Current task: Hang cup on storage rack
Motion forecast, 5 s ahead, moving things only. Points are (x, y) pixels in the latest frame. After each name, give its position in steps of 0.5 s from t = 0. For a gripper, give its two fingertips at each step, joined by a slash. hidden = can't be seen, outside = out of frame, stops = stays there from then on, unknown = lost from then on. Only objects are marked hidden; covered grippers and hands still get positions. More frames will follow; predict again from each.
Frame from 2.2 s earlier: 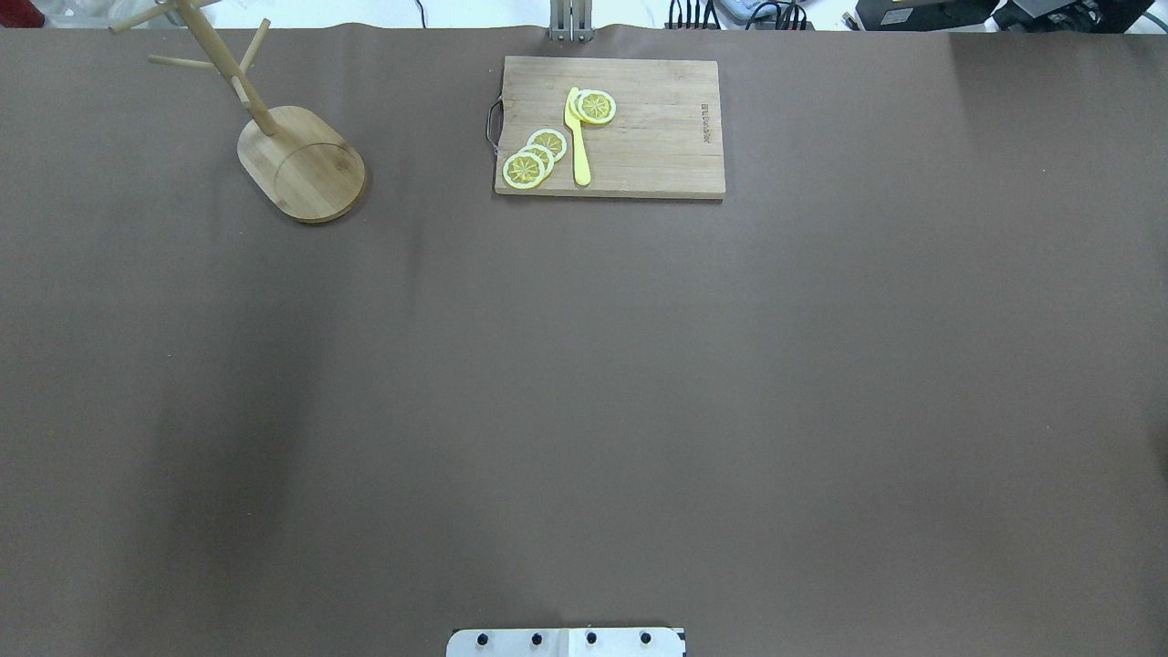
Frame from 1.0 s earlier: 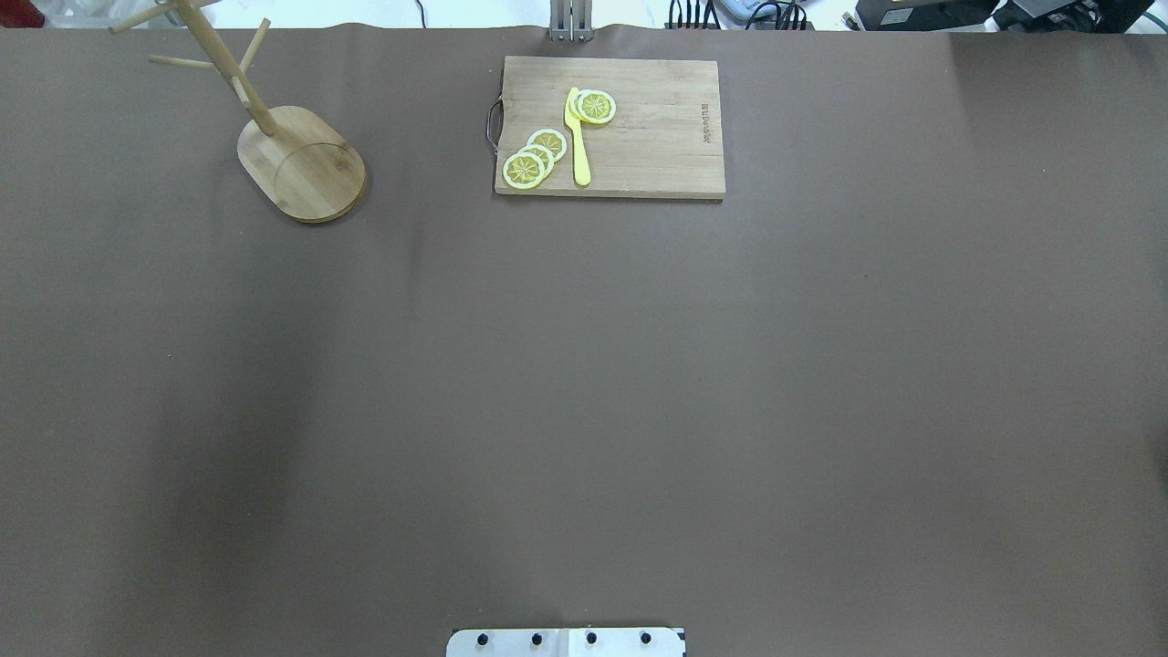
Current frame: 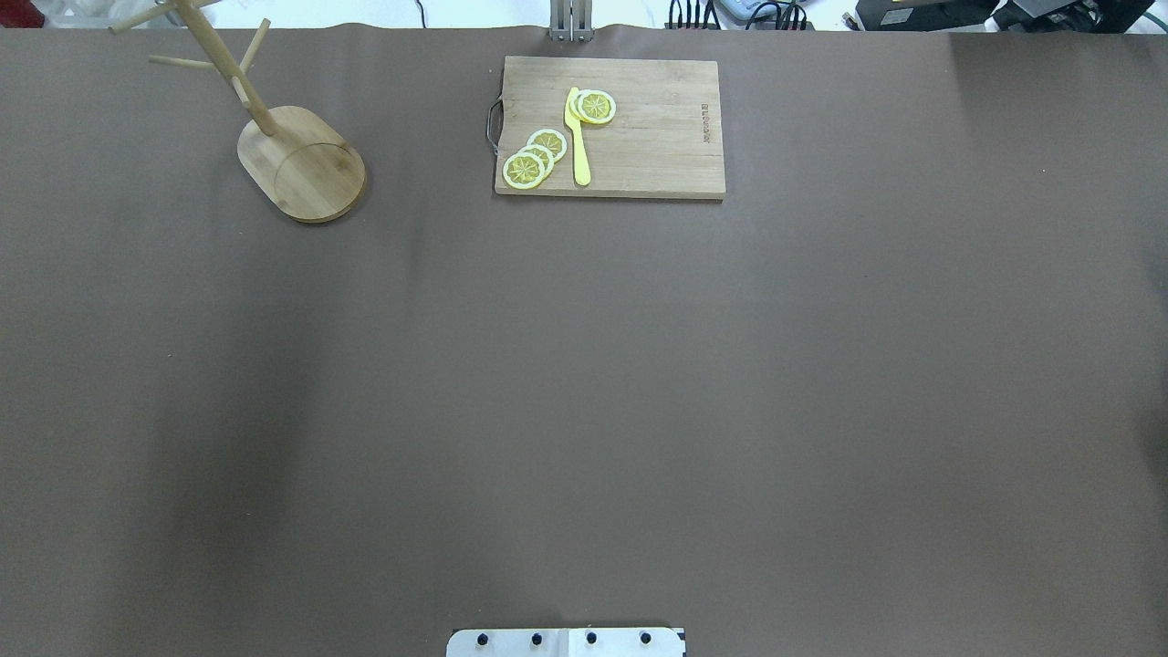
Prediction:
blue mug with yellow interior: hidden hidden (1165, 402) (1151, 353) (1001, 261) (790, 240) (681, 274) (599, 321) (545, 354) (553, 357) (557, 358)
robot's right gripper: outside outside outside outside (1074, 242)/(1076, 243) (837, 217)/(839, 218) (684, 287)/(686, 288) (588, 338)/(590, 339) (582, 349)/(584, 350) (582, 350)/(591, 353) (585, 289)/(646, 313)

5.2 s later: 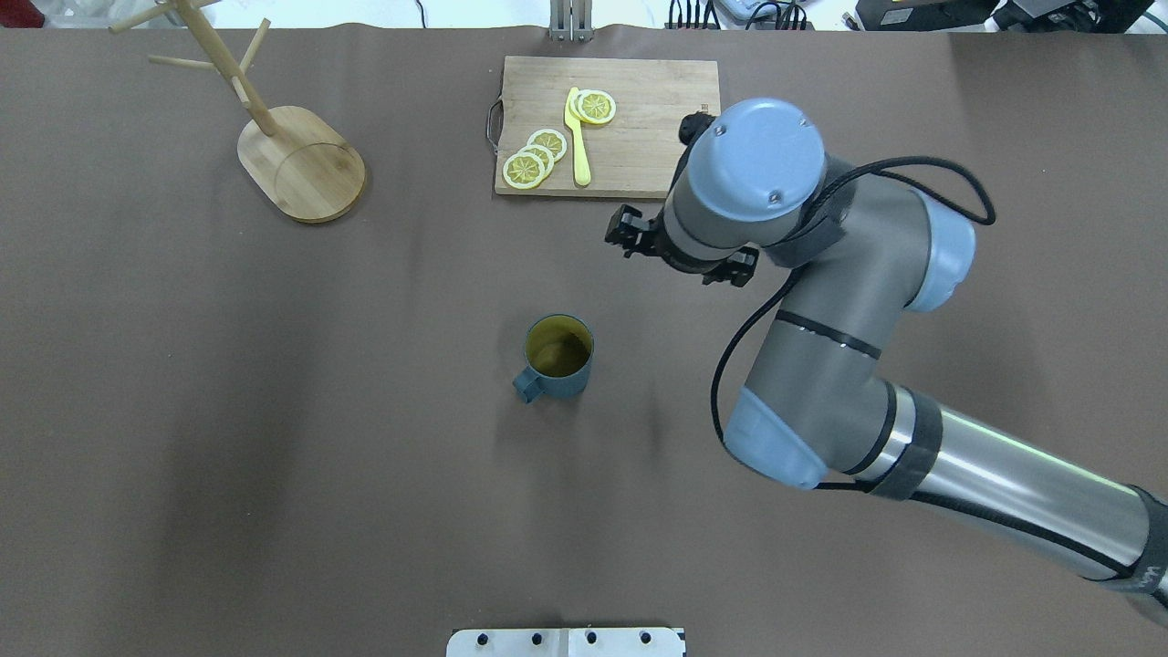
robot's left gripper: outside outside (37, 231)/(92, 241) (199, 290)/(257, 303) (320, 360)/(378, 384) (413, 390)/(474, 417) (477, 395)/(537, 422) (478, 388)/(535, 414) (469, 362)/(523, 384) (463, 342)/(513, 361) (468, 340)/(499, 351)
robot's right gripper: (625, 254)/(697, 278) (756, 195)/(831, 207) (918, 161)/(996, 159) (1116, 150)/outside outside outside outside outside stops

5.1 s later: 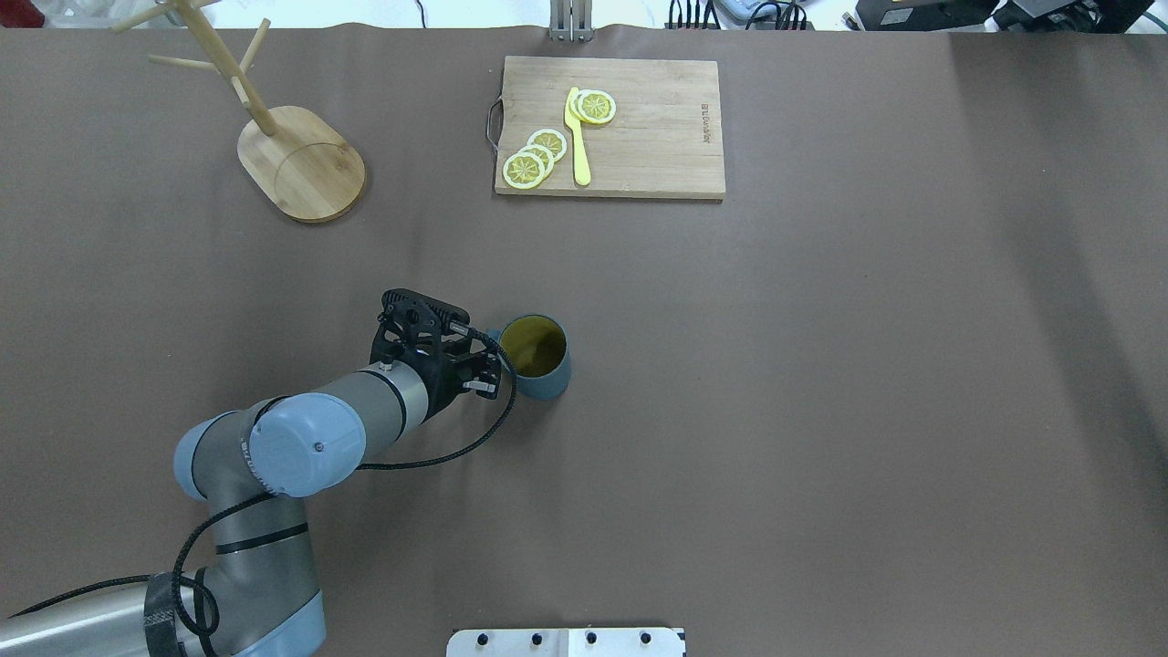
blue mug with yellow interior: (533, 356) (538, 358) (546, 361) (548, 362) (549, 363) (549, 367) (548, 371) (558, 368) (538, 311) (498, 221) (426, 122)
robot's left gripper: (469, 340)/(498, 351) (479, 343)/(503, 352) (496, 349)/(518, 358) (500, 351)/(520, 360) (500, 348)/(520, 357) (502, 351)/(510, 354) (509, 355)/(512, 356) (524, 351)/(526, 352) (511, 314)/(513, 314) (477, 256)/(478, 254) (430, 186)/(430, 183)

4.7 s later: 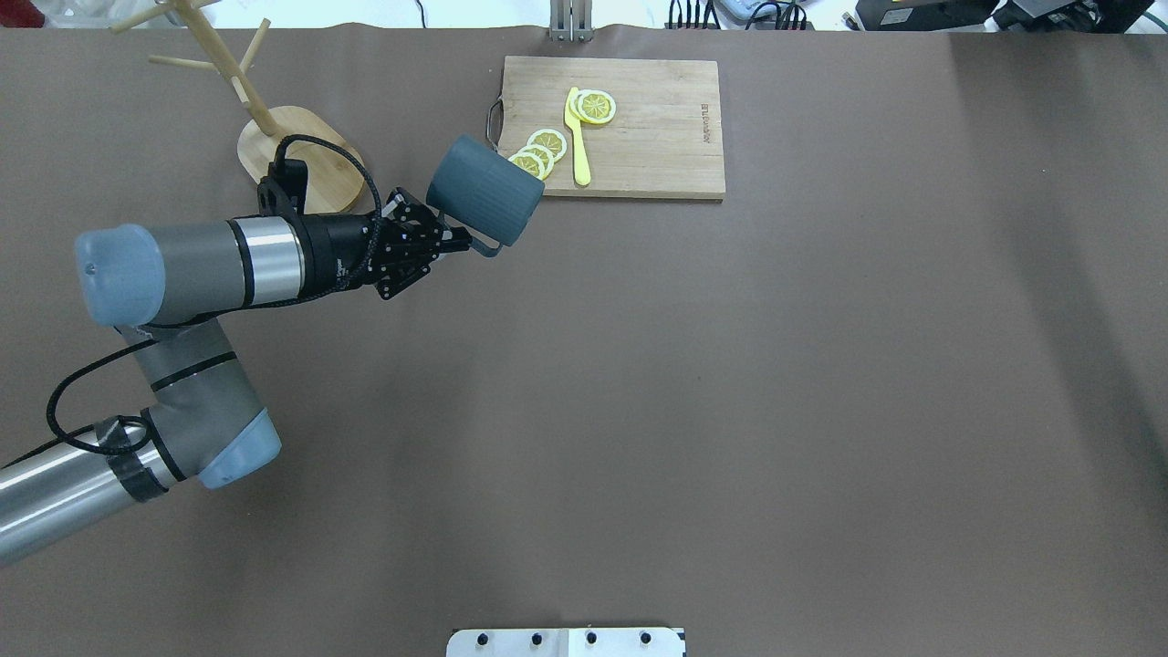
blue mug with yellow interior: (485, 193) (400, 90) (332, 31) (306, 11) (305, 4) (285, 1) (268, 4) (253, 8) (249, 10) (246, 14) (239, 21)
robot's left gripper: (468, 239)/(469, 236) (410, 154)/(409, 151) (347, 77)/(346, 74) (335, 54)/(333, 51) (339, 50)/(337, 47) (322, 43)/(320, 40) (296, 41)/(295, 38) (286, 54)/(284, 51) (283, 56)/(281, 53) (280, 62)/(279, 59) (271, 71)/(269, 68)

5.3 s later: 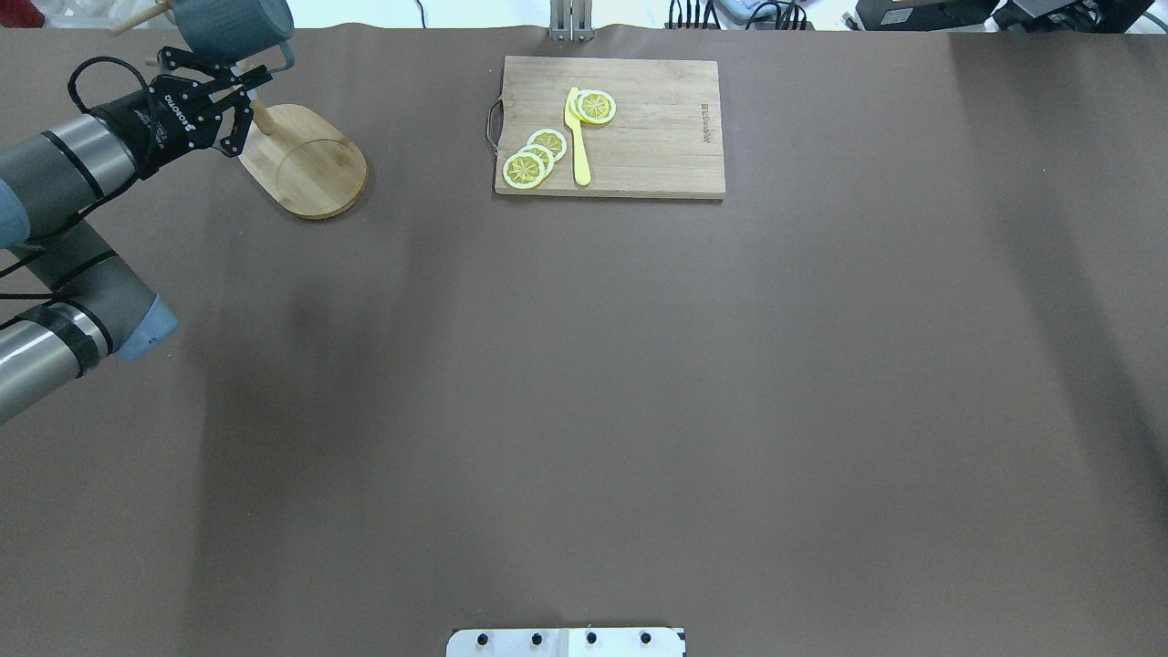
robot's left gripper: (269, 74)/(267, 71) (269, 75)/(267, 72) (280, 98)/(251, 53) (284, 115)/(240, 45) (268, 137)/(222, 62) (242, 213)/(218, 137) (95, 192)/(98, 125) outside outside outside outside

